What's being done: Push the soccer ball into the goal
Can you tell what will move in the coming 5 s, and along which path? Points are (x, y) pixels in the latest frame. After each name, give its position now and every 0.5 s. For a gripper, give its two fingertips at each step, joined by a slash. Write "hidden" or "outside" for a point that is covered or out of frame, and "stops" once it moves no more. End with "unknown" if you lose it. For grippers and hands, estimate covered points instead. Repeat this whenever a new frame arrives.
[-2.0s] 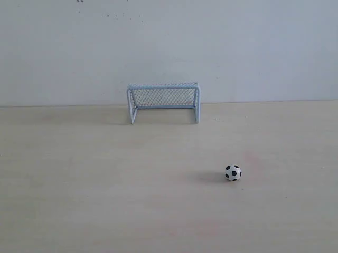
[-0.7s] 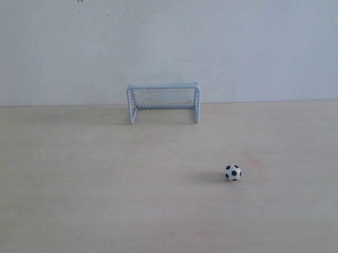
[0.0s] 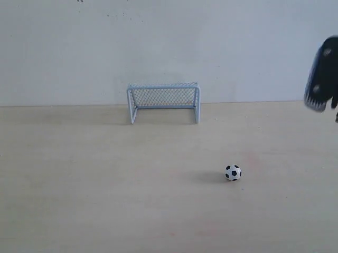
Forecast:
black and white soccer ball: (233, 173) (233, 173) (233, 173) (233, 173) (233, 173) (233, 173) hidden (173, 122) (152, 123) (145, 129) (148, 141)
robot's right gripper: outside (293, 164)/(293, 164) (260, 165)/(260, 164) (253, 173)/(253, 173) (250, 184)/(250, 183) (250, 191)/(250, 191) (243, 187)/(243, 187) (190, 98)/(190, 98) (220, 156)/(220, 156) (276, 212)/(275, 212) (300, 235)/(300, 234)

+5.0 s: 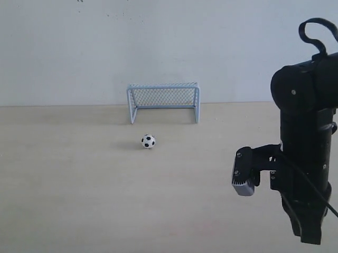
black and white soccer ball: (148, 141) (148, 155) (145, 174) (137, 201) (127, 233) hidden hidden hidden hidden hidden hidden
robot's right gripper: (300, 235)/(300, 234) (298, 234)/(298, 234) (298, 234)/(298, 234) (298, 233)/(298, 233) (275, 220)/(275, 220) (290, 176)/(290, 176) outside outside outside outside outside

